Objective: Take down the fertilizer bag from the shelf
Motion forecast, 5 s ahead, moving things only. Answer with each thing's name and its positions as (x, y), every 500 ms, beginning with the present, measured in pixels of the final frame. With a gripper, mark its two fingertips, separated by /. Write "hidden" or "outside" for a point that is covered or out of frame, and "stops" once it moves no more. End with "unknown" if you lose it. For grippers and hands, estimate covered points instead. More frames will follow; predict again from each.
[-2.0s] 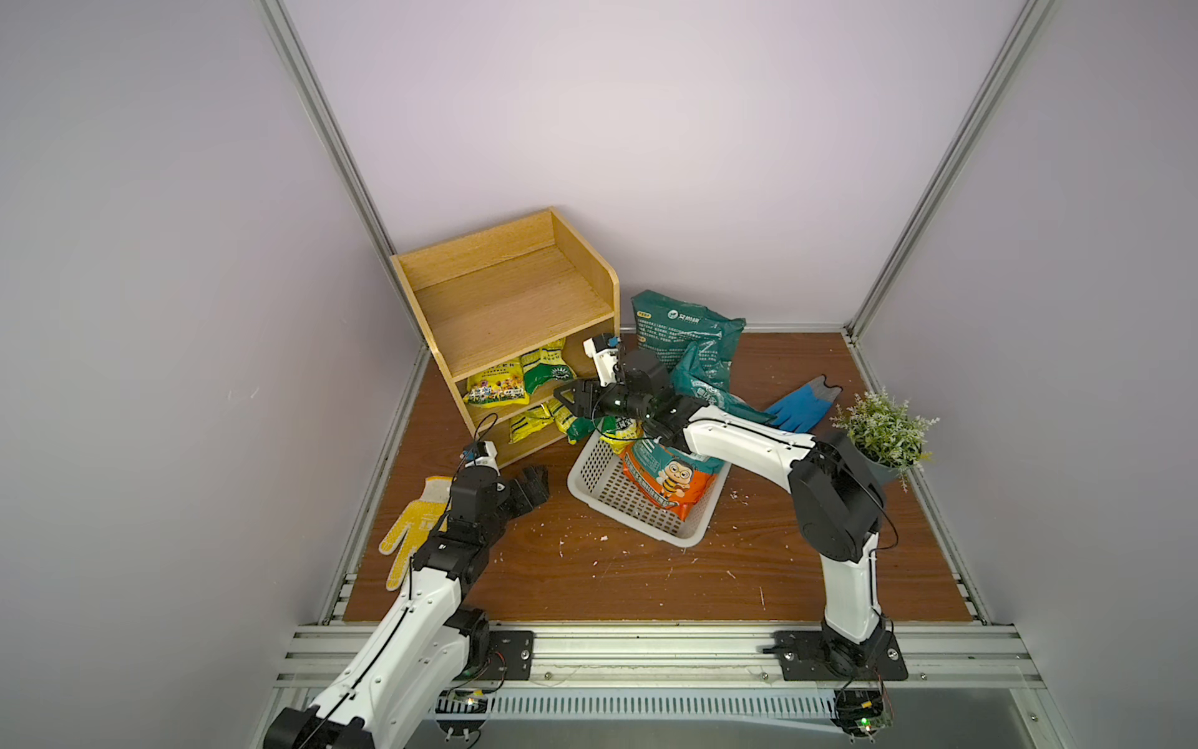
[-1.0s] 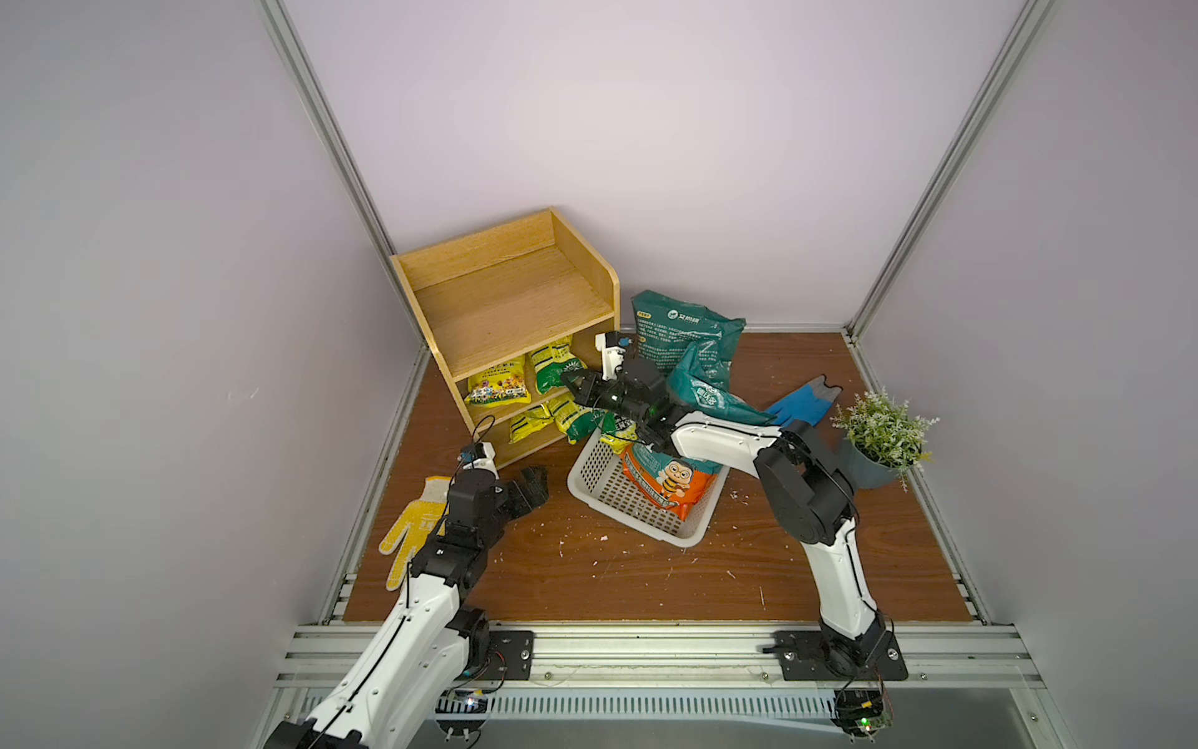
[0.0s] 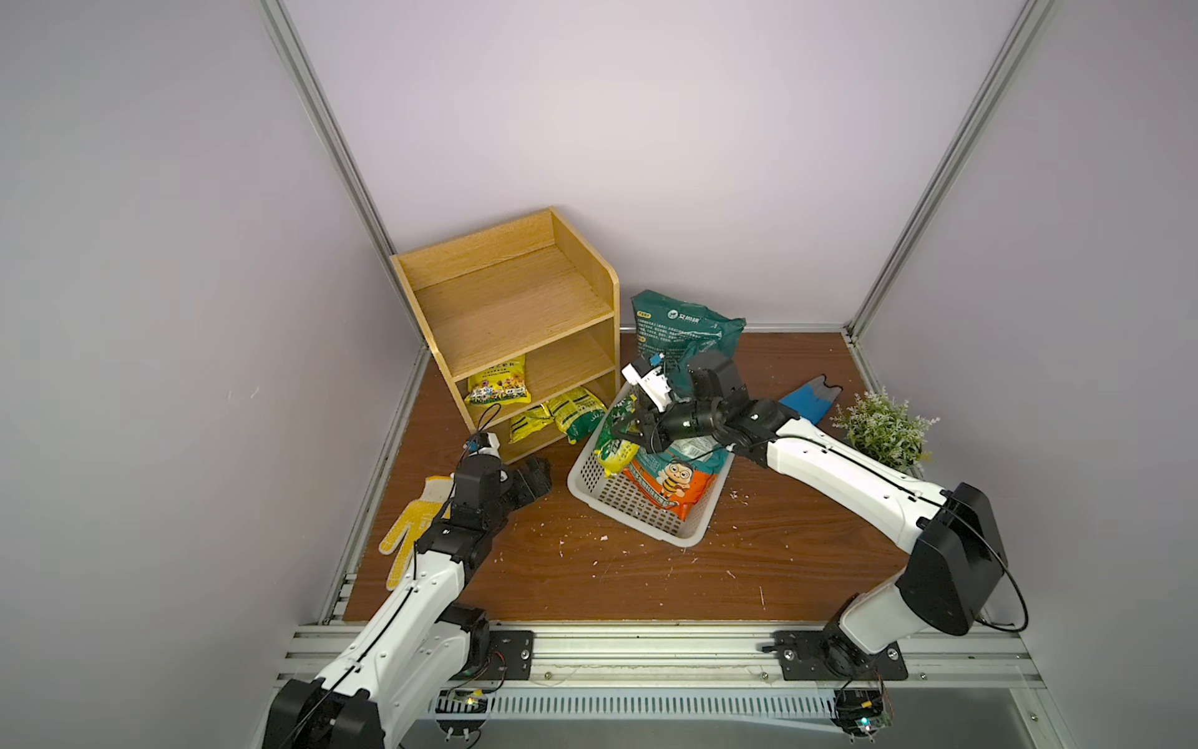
green and yellow fertilizer bag: (618, 444) (605, 470) stops
robot's right gripper: (612, 429)/(612, 429) (605, 466)/(606, 466) (586, 439)/(597, 434) (551, 389)/(563, 384) (528, 404)/(541, 400) (521, 389)/(535, 385) (517, 392)/(517, 392) (538, 400)/(543, 399) (524, 397)/(530, 396) stops

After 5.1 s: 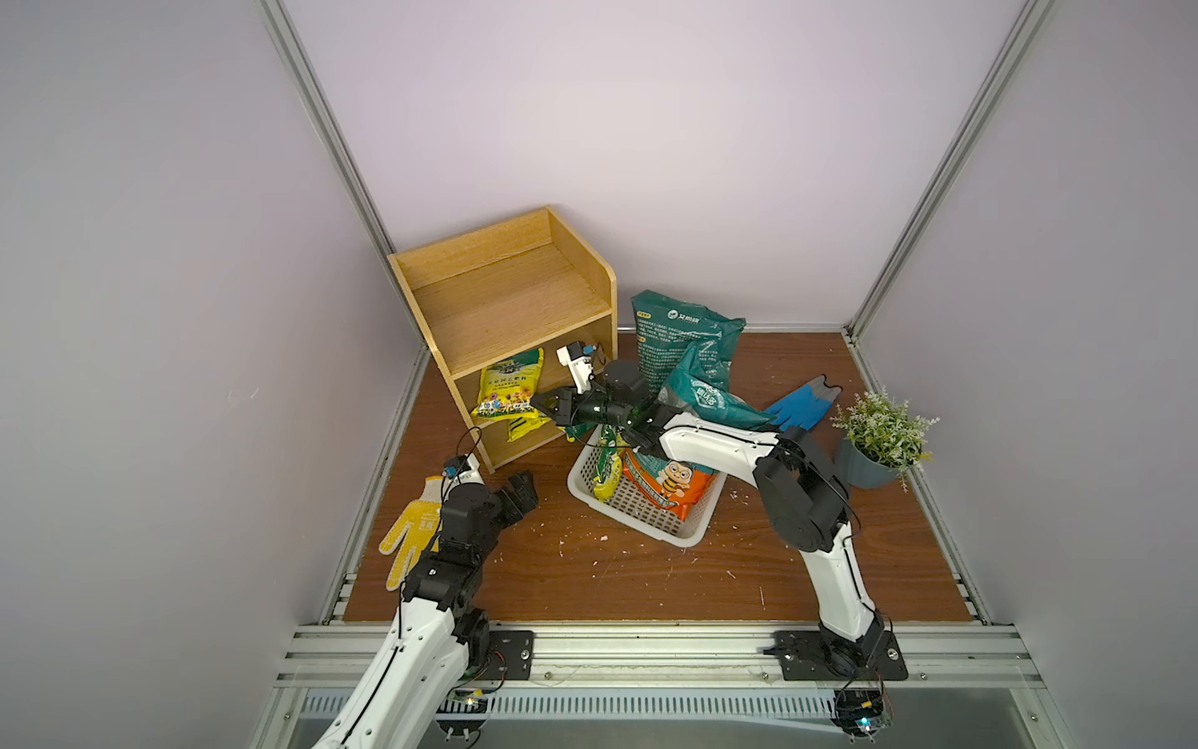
green and yellow fertilizer bag: (606, 472) (606, 472) (606, 472) (606, 472) (606, 472) (612, 474) (621, 477) (631, 481) (646, 483) stops
large yellow fertilizer bag: (509, 384) (556, 457) (556, 458) (558, 459) (564, 449) (572, 440) (581, 438) (590, 435) (608, 421) (660, 416) (706, 464)
white plastic basket: (651, 466) (651, 466) (651, 466) (651, 466) (651, 466) (657, 465) (667, 462) (677, 459) (691, 455) stops
robot's left gripper: (493, 493)/(529, 472) (492, 494)/(529, 473) (498, 489)/(533, 467) (529, 496)/(546, 463) (547, 471)/(557, 443) (556, 463)/(557, 460) (526, 462)/(529, 459) (571, 446)/(575, 445) (603, 422)/(608, 422) (665, 408)/(669, 410) (699, 450)/(703, 453)
robot's right gripper: (531, 400)/(531, 400) (568, 348)/(568, 347) (592, 389)/(597, 385) (595, 393)/(608, 385) (613, 390)/(626, 380) (625, 398)/(657, 379) (649, 383)/(677, 371) (647, 380)/(673, 370) (653, 384)/(681, 371) (692, 368)/(733, 360) (745, 368)/(794, 371)

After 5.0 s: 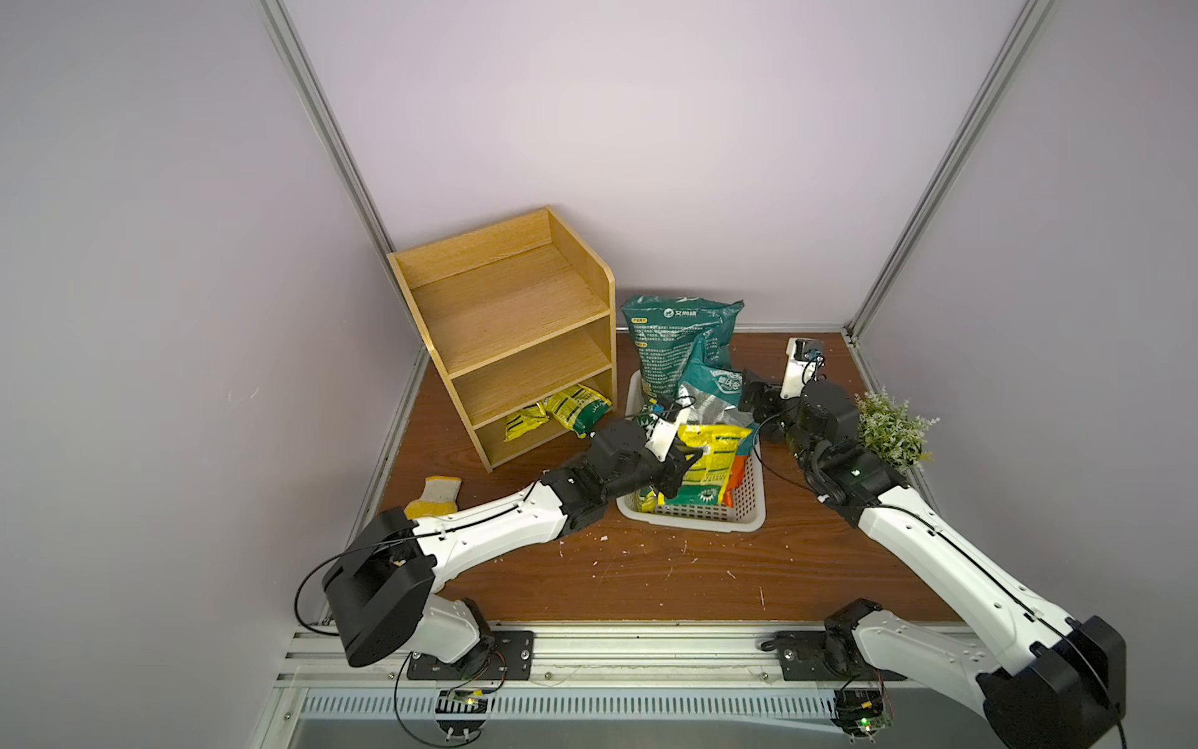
large yellow fertilizer bag: (706, 464) (691, 482) stops
green and yellow fertilizer bag: (578, 408) (578, 408) (578, 408) (578, 408) (578, 408) (578, 408) (579, 406) (581, 405) (586, 410) (594, 428) (596, 431)
robot's left gripper: (699, 450)/(703, 452) (667, 460)/(704, 483) (570, 410)/(603, 408) (562, 478)/(578, 464) (587, 462)/(593, 448) (583, 451)/(586, 439) (585, 427)/(588, 416) stops
robot's right gripper: (745, 368)/(794, 371) (742, 358)/(791, 361) (728, 363)/(774, 363) (726, 361)/(772, 361) (728, 358)/(774, 358) (729, 356)/(776, 357) (732, 357)/(781, 357) (736, 355)/(785, 354) (721, 361)/(764, 356) (665, 406)/(693, 382) (616, 434)/(636, 391)

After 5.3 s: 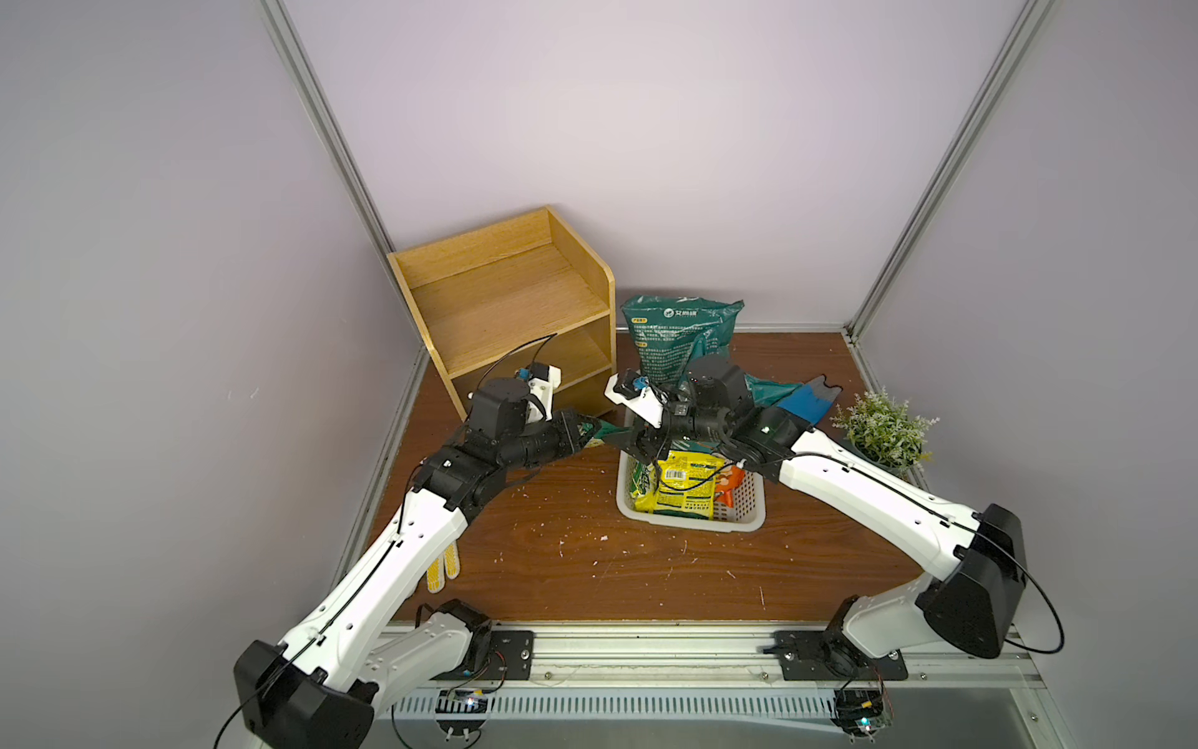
green and yellow fertilizer bag: (597, 433) (597, 434) (603, 429) (638, 433) (672, 464) (663, 484) stops
robot's left gripper: (599, 424)/(600, 423) (598, 428)/(598, 427) (592, 419)/(606, 413) (546, 401)/(581, 384) (545, 409)/(579, 391) (544, 424)/(576, 405) (535, 466)/(570, 445) (544, 496)/(560, 471) (536, 457)/(535, 430) (537, 455)/(535, 432) (543, 433)/(538, 412)
robot's right gripper: (603, 436)/(616, 399) (603, 441)/(609, 423) (604, 425)/(604, 424) (652, 422)/(653, 421) (689, 475)/(690, 475) (684, 486)/(685, 485) (667, 461)/(687, 435) (650, 436)/(673, 410) (652, 443)/(674, 417) stops

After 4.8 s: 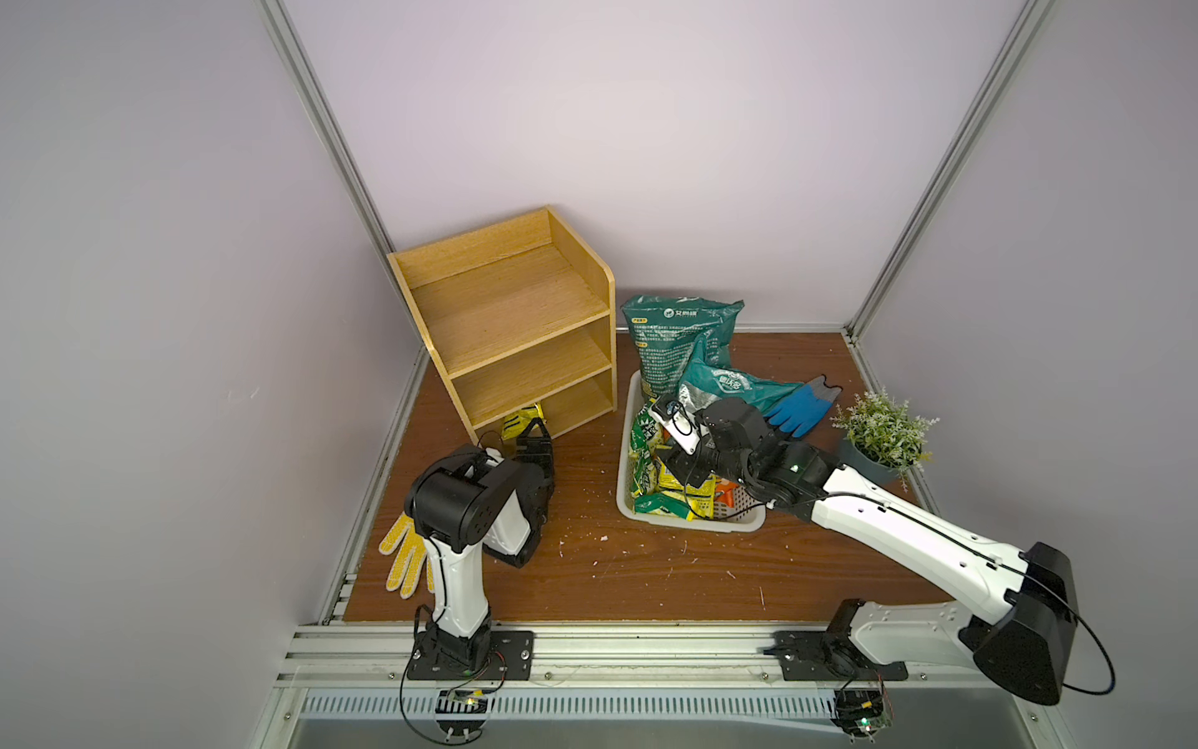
robot's left gripper: (542, 441)/(539, 419) (537, 435)/(535, 422) (536, 417)/(536, 417) (541, 426)/(539, 412) (535, 430)/(532, 416) (524, 424)/(520, 410) (524, 412)/(519, 399) (519, 407)/(519, 406) (526, 425)/(525, 422) (505, 459)/(507, 447) (463, 482)/(487, 454)
robot's right gripper: (656, 449)/(678, 422) (656, 450)/(678, 423) (655, 450)/(678, 423) (652, 455)/(673, 428) (652, 455)/(674, 428) (654, 455)/(676, 428) (646, 462)/(667, 435) (652, 466)/(672, 438) (609, 470)/(627, 445) (544, 461)/(561, 449) (517, 428)/(533, 428)

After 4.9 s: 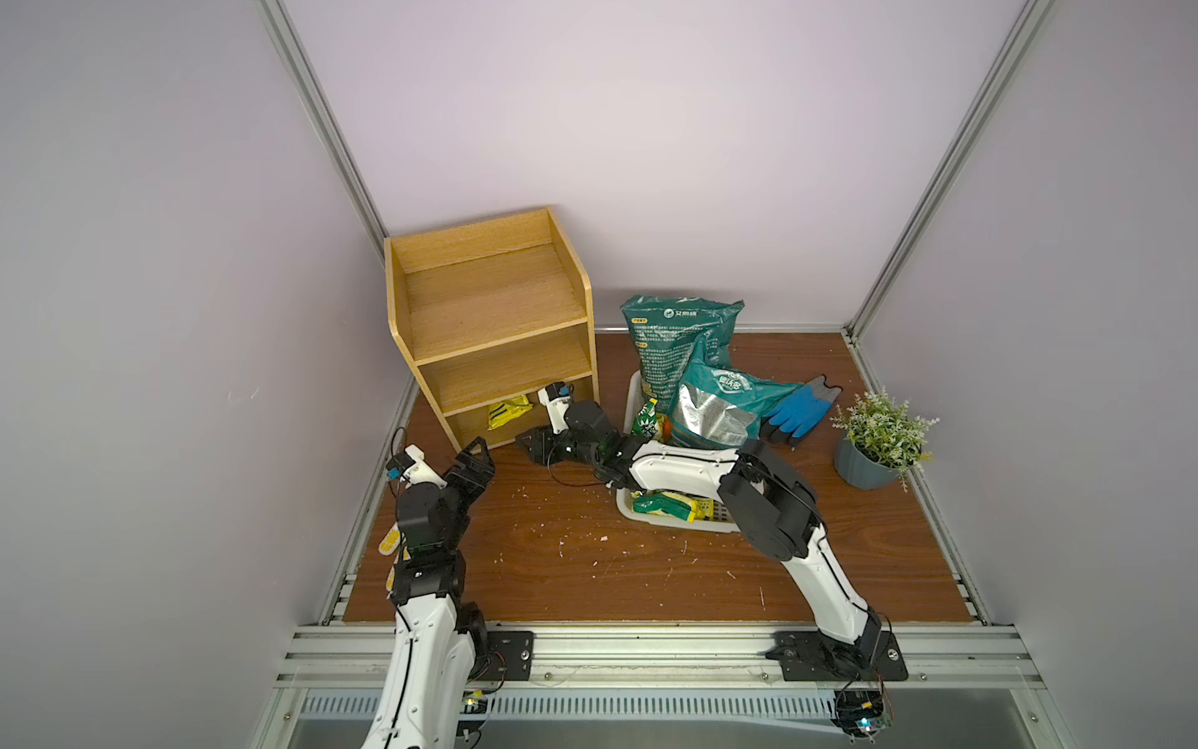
small yellow fertilizer bag: (507, 410) (507, 408) (507, 410) (504, 409) (503, 411) (515, 417) (543, 423) (613, 419) (704, 432) (741, 475) (732, 494)
robot's left gripper: (459, 465)/(482, 440) (464, 489)/(489, 461) (464, 489)/(488, 461) (463, 489)/(488, 461) (463, 489)/(488, 461) (459, 488)/(485, 460) (452, 485)/(478, 458) (493, 481)/(520, 463) (547, 432)/(583, 428) (549, 417)/(587, 415) (524, 433)/(565, 428)
robot's right gripper: (518, 436)/(534, 432) (510, 424)/(524, 427) (522, 397)/(533, 404) (517, 397)/(529, 404) (511, 398)/(516, 401) (520, 412)/(521, 412) (544, 416)/(545, 416) (626, 409)/(626, 409) (718, 426)/(719, 426) (746, 476)/(746, 476) (739, 485)/(739, 485)

